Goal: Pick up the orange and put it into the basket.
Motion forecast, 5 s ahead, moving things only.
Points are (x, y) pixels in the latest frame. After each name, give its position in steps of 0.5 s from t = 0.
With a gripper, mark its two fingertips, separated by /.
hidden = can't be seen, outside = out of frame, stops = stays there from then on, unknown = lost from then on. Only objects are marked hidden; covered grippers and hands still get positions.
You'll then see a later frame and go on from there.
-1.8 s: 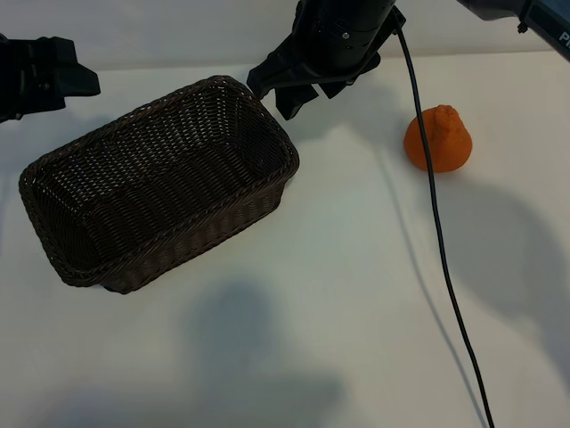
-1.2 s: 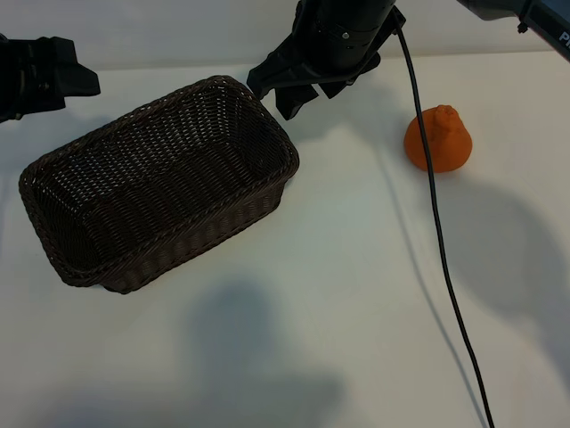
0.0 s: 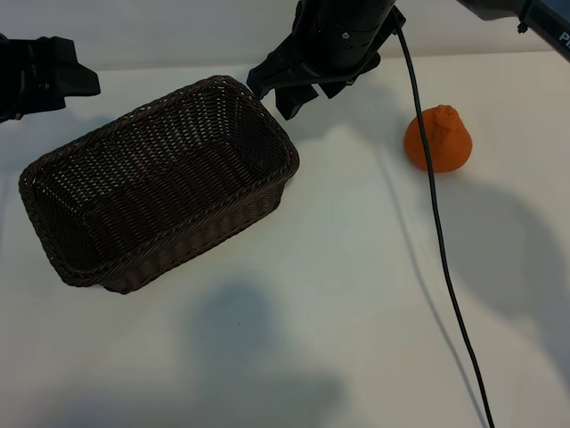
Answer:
dark brown wicker basket: (159, 183) (159, 183) (159, 183) (160, 182) (163, 181) (170, 179) (169, 181) (171, 179) (189, 165) (208, 150) (229, 158)
robot's left gripper: (67, 97)/(100, 84) (21, 151)/(61, 138) outside/(27, 214) (7, 235)/(43, 212) (34, 224)/(66, 200) (59, 235)/(90, 211) (72, 253)/(97, 234) (80, 245)/(89, 239) (100, 219)/(108, 213) (107, 193)/(116, 189) (121, 195)/(129, 191)

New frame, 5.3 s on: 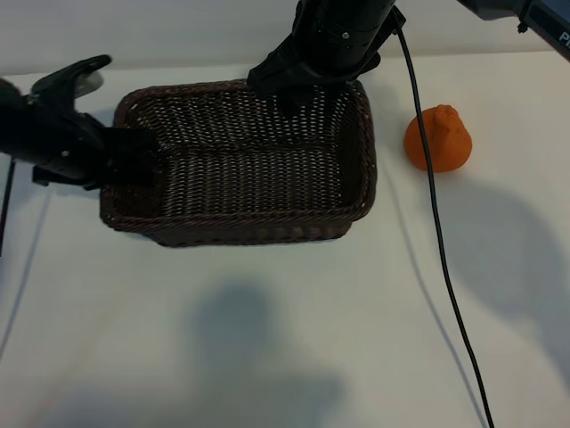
robot's left gripper: (144, 183)/(152, 181) (145, 184)/(154, 182) (150, 188)/(159, 186) (139, 194)/(176, 181) (131, 169)/(168, 157) (115, 134)/(153, 122) (113, 131)/(151, 119) (108, 121)/(147, 111) stops
robot's right gripper: (284, 112)/(321, 95) (284, 112)/(321, 95) (284, 112)/(321, 95) (284, 112)/(321, 95) (284, 112)/(321, 95) (288, 111)/(325, 93) (341, 84)/(378, 64) (406, 70)/(444, 60) (401, 126)/(433, 116) (415, 111)/(448, 97) (423, 114)/(456, 100)

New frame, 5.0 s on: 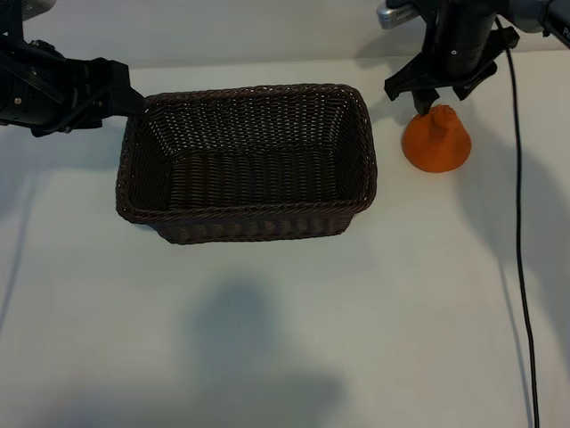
orange: (436, 140) (436, 140) (436, 141) (439, 113) (441, 54) (328, 98) (281, 132) (279, 167) (280, 178) (274, 177) (273, 177)
robot's right gripper: (422, 113)/(455, 99) (424, 135)/(456, 125) (431, 139)/(437, 138) (438, 107)/(444, 105) (444, 41)/(451, 39) (326, 82)/(332, 80) (272, 116)/(277, 113) (274, 170)/(278, 167) (267, 178)/(289, 164) (263, 158)/(298, 136) (303, 123)/(338, 97)

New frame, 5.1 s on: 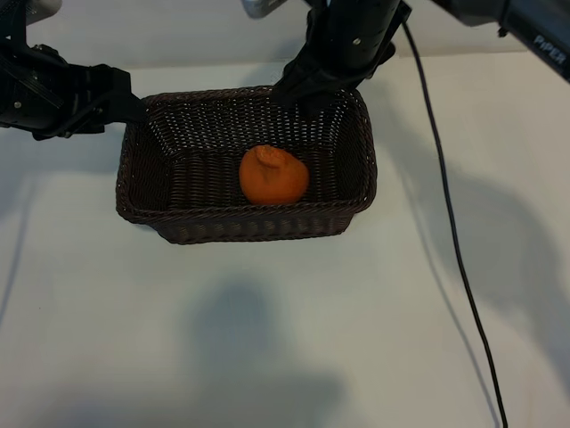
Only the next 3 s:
robot's right gripper: (309, 113)/(345, 87) (316, 88)/(354, 66) (315, 88)/(353, 66) (315, 88)/(353, 66) (315, 87)/(353, 66) (312, 88)/(347, 68) (312, 88)/(347, 68)

